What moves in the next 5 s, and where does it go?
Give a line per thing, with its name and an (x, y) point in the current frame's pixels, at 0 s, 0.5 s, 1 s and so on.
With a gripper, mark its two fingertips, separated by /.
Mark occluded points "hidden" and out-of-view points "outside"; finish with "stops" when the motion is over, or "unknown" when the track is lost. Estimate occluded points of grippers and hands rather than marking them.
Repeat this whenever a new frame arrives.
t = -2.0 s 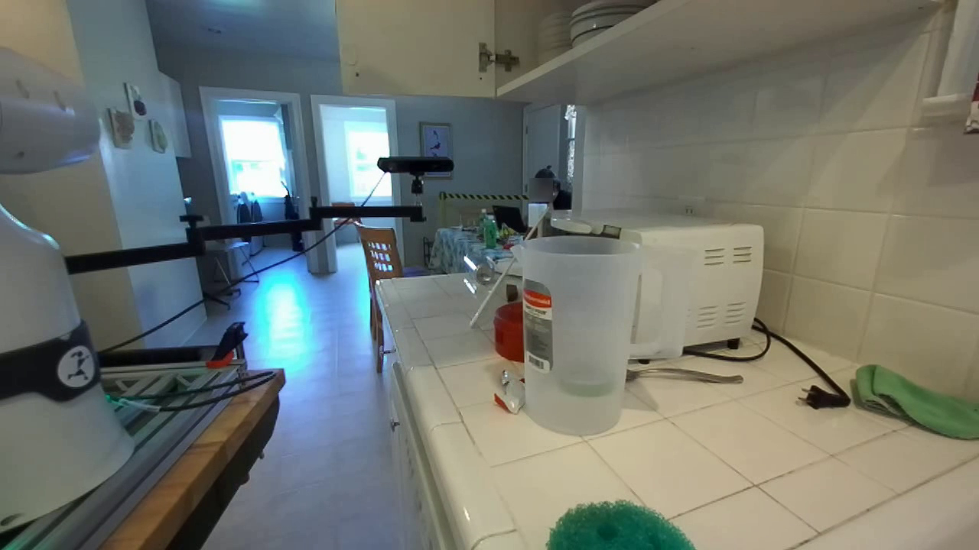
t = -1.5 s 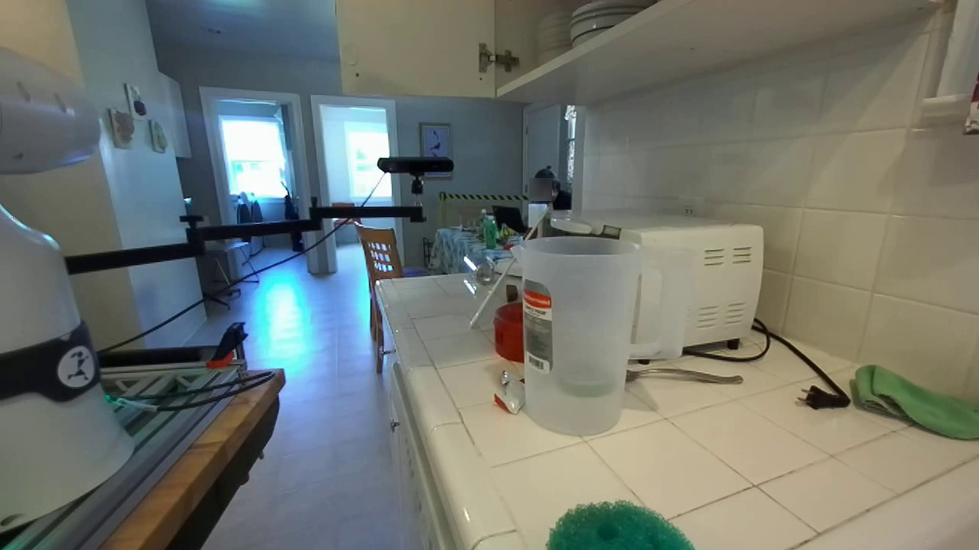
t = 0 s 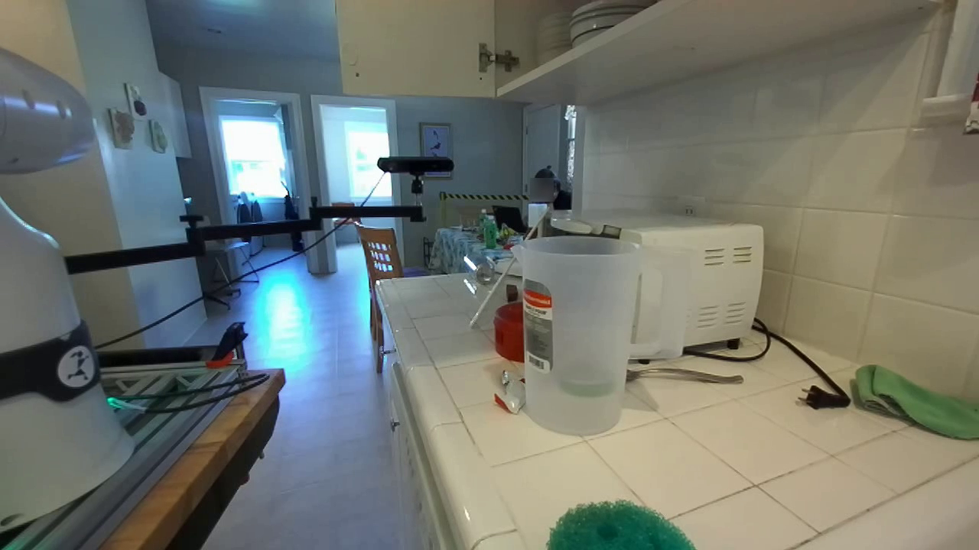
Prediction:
white cabinet door with metal knob: hidden hidden hidden hidden hidden hidden hidden (436, 3) (454, 4) (477, 6) (498, 8)

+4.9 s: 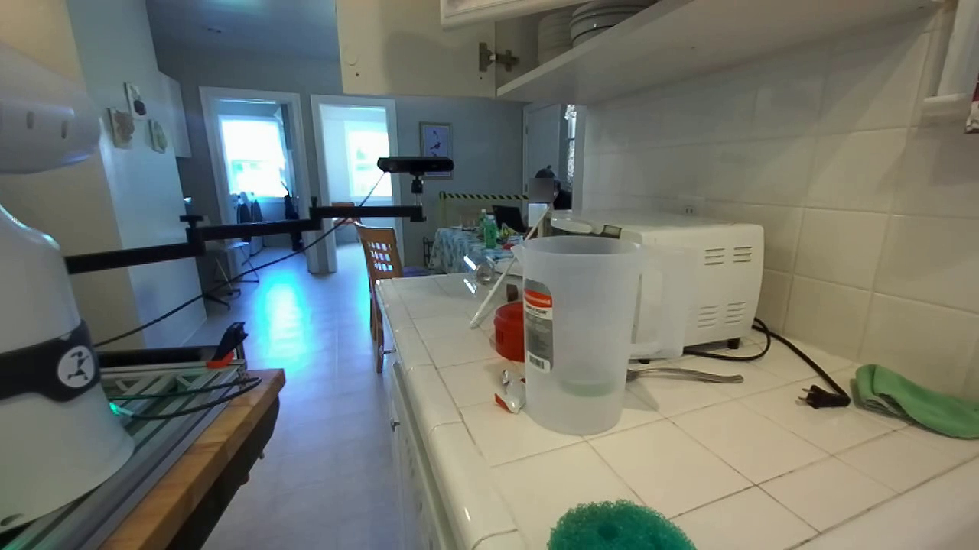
white cabinet door with metal knob: (497, 8) (512, 10) (528, 12) (534, 13) (542, 14) (549, 14) (556, 15) (562, 17) (581, 19) (609, 20) (609, 20)

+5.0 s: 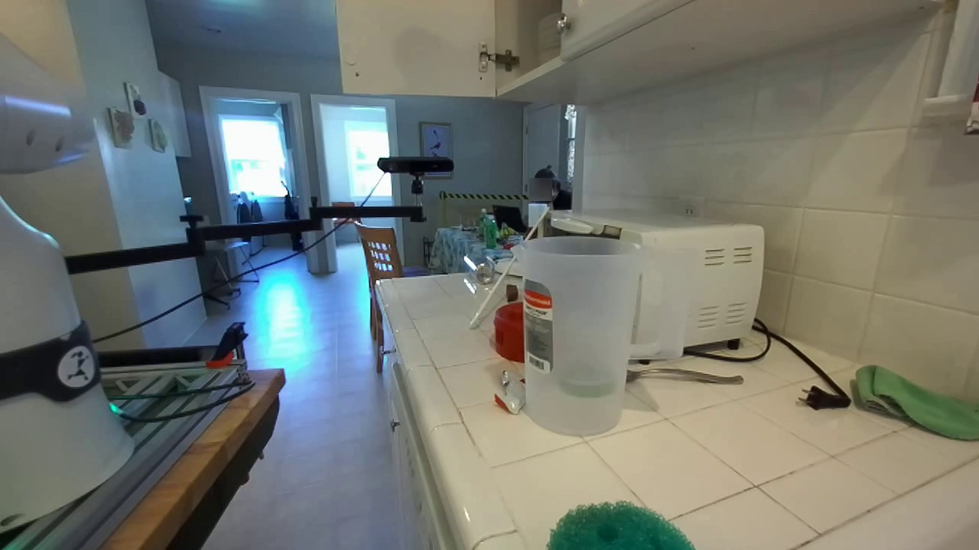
gripper: outside outside outside/(495, 24) (526, 92)/(499, 102) (526, 148)/(500, 151) (530, 151)/(504, 153) (548, 214)/(523, 206) (534, 251)/(511, 236) (525, 275)/(499, 262) (533, 286)/(504, 274) (539, 294)/(511, 281)

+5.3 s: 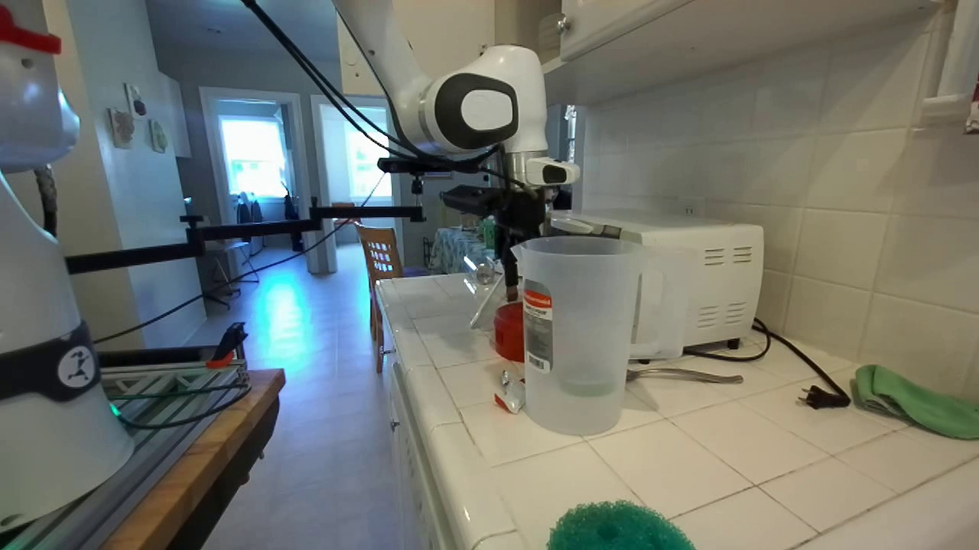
red pitcher lid: (525, 332) (525, 332) (525, 332) (516, 314) (507, 297) (505, 240) (517, 182) (547, 130) (560, 112) (578, 118) (584, 134)
gripper: (541, 300)/(513, 287) (542, 306)/(514, 292) (538, 315)/(514, 301) (532, 314)/(524, 309) (513, 284)/(506, 280) (510, 219)/(502, 220) (511, 163)/(503, 167) (538, 97)/(531, 105) (556, 85)/(549, 93) (569, 89)/(562, 96) (581, 110)/(576, 112)

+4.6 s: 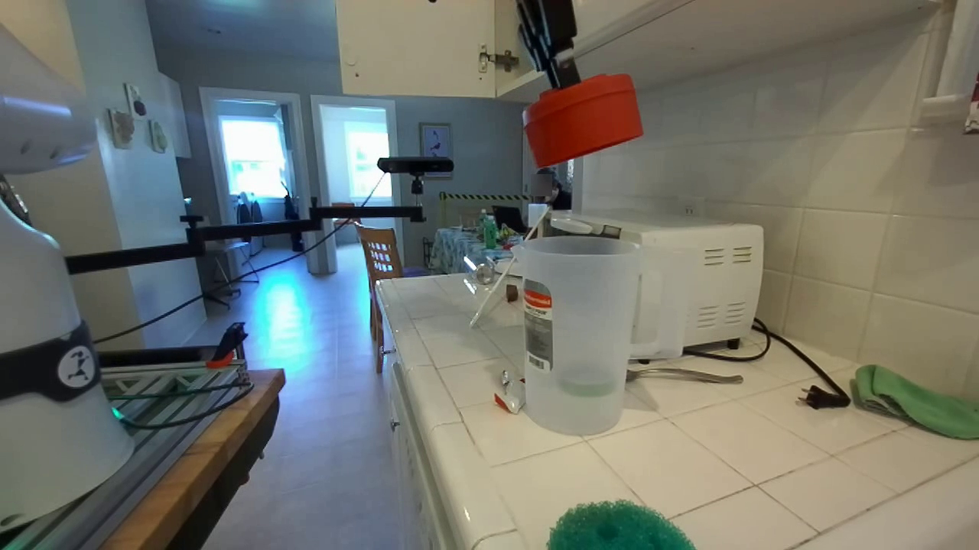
red pitcher lid: (583, 119) (584, 138) (578, 157) (577, 174) (582, 198) (584, 207) (583, 213) (582, 214) (582, 214) (583, 217) (584, 224)
gripper: (575, 92)/(568, 99) (579, 113)/(574, 113) (571, 131)/(568, 129) (571, 150)/(568, 146) (577, 174)/(573, 169) (578, 184)/(575, 179) (577, 190)/(573, 184) (576, 191)/(572, 185) (576, 191)/(572, 185) (578, 191)/(572, 181) (580, 184)/(570, 168)

